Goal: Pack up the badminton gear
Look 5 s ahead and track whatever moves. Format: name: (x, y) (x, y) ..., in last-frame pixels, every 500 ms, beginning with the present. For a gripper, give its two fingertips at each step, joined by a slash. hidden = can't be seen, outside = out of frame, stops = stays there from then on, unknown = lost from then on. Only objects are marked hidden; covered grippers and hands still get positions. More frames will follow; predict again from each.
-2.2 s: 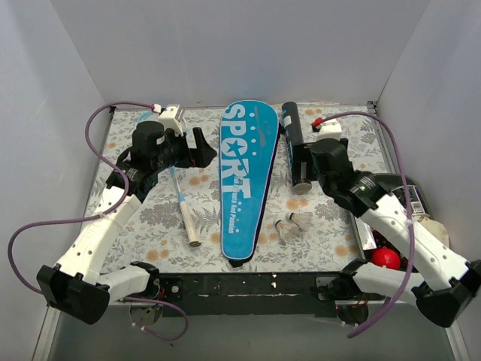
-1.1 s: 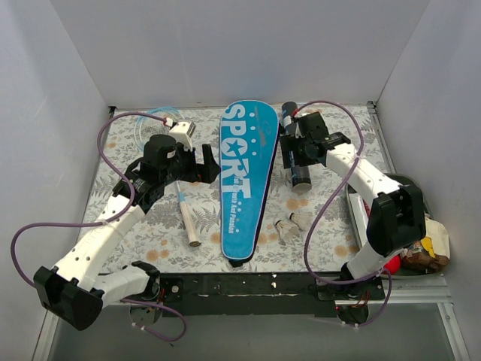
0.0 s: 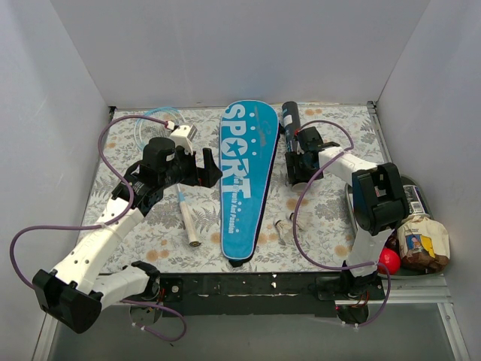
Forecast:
black shuttlecock tube: (295, 147) (290, 146) (276, 151) (252, 173) (245, 200) (239, 216) (232, 219) (229, 220) (230, 217) (226, 217) (221, 220)
clear plastic tube lid: (300, 187) (303, 177) (300, 166) (287, 168) (286, 186) (285, 196) (279, 195) (275, 195) (274, 192) (268, 187) (263, 188)
light blue badminton rackets: (172, 174) (172, 174) (172, 174) (172, 174) (172, 174) (170, 175) (167, 176) (166, 176) (166, 176) (165, 177) (162, 178)
robot's left gripper: (198, 168)/(222, 173) (199, 169)/(223, 174) (199, 163)/(224, 168) (207, 159)/(229, 170) (218, 189)/(228, 217) (231, 188)/(236, 217) (242, 199)/(240, 230) (254, 201)/(251, 229) (255, 207)/(253, 225) (249, 204)/(250, 223) (242, 207)/(246, 225)
robot's right gripper: (290, 181)/(310, 179) (294, 161)/(315, 157) (285, 163)/(307, 153) (267, 180)/(283, 163) (266, 197)/(279, 178) (265, 213)/(274, 194) (257, 210)/(265, 192) (253, 213)/(260, 192) (253, 210)/(259, 190) (256, 201)/(267, 177) (264, 198)/(273, 178)

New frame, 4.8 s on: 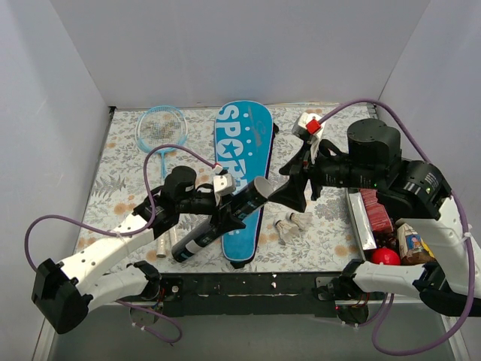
clear plastic tube lid: (263, 187) (262, 189) (262, 190) (262, 190) (262, 188) (262, 184) (275, 176) (300, 172) (311, 183) (315, 186) (316, 187)
robot's left gripper: (243, 207)/(246, 225) (241, 208)/(245, 227) (242, 210)/(245, 229) (241, 210)/(245, 229) (241, 210)/(244, 229) (244, 208)/(246, 228) (242, 214)/(244, 234) stops
robot's right gripper: (267, 197)/(278, 171) (259, 197)/(266, 183) (254, 196)/(259, 187) (252, 199)/(254, 194) (254, 197)/(254, 196) (255, 197)/(256, 197) (271, 183)/(271, 183) (302, 168)/(303, 168) (310, 182)/(311, 182) (303, 181)/(319, 182) (300, 190)/(317, 193)

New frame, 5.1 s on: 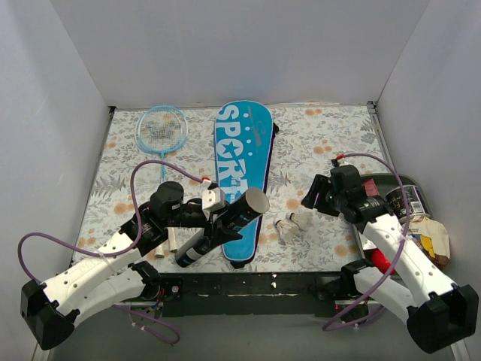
white feather shuttlecock: (300, 220) (300, 220) (300, 220) (300, 220) (300, 216) (312, 162) (299, 177) (289, 188) (280, 195) (270, 199) hidden
robot's right gripper: (302, 201)/(318, 205) (300, 217)/(314, 225) (298, 217)/(309, 224) (299, 211)/(306, 215) (302, 212)/(302, 212) (315, 159)/(316, 159) (302, 175)/(302, 175) (297, 186)/(298, 186) (284, 194)/(284, 194) (261, 209)/(262, 209) (245, 220)/(246, 219)

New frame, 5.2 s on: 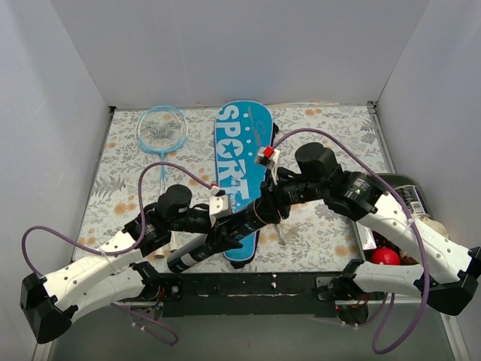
white feather shuttlecock: (286, 231) (286, 231) (286, 231) (286, 231) (286, 231) (286, 231) (286, 230) (287, 227) (297, 202) (294, 192) (294, 190)
robot's right gripper: (247, 221)/(250, 212) (258, 218)/(264, 204) (281, 205)/(296, 195) (289, 227)/(307, 230) (287, 226)/(300, 235) (282, 222)/(292, 229) (282, 225)/(291, 232) (286, 226)/(289, 229) (296, 205)/(296, 205) (304, 185)/(305, 184) (293, 202)/(293, 201)

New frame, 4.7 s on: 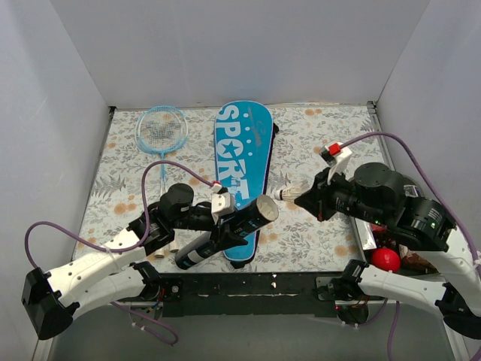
robot's right gripper: (294, 199)/(295, 199) (300, 194)/(301, 193) (288, 205)/(288, 205) (262, 209)/(263, 208) (249, 226)/(249, 225) (253, 226)/(256, 215) (285, 206)/(294, 192) (299, 166)/(316, 163) (298, 181)/(311, 181) (302, 183)/(314, 184) (305, 185)/(312, 185)

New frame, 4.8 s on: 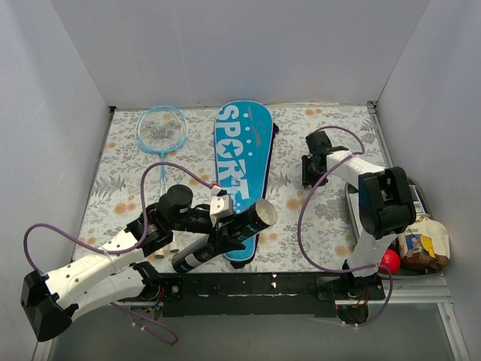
clear plastic tube lid: (316, 187) (316, 187) (316, 187) (316, 187) (316, 187) (312, 179) (303, 166) (285, 189) (271, 203) (267, 205) (266, 204)
robot's right gripper: (304, 186)/(313, 186) (306, 185)/(311, 185) (308, 185)/(310, 185) (307, 185)/(313, 185) (310, 184)/(312, 184) (311, 181)/(311, 181) (301, 165)/(302, 165) (286, 193)/(287, 192) (266, 214)/(266, 213) (261, 215)/(262, 214) (262, 212)/(262, 211)

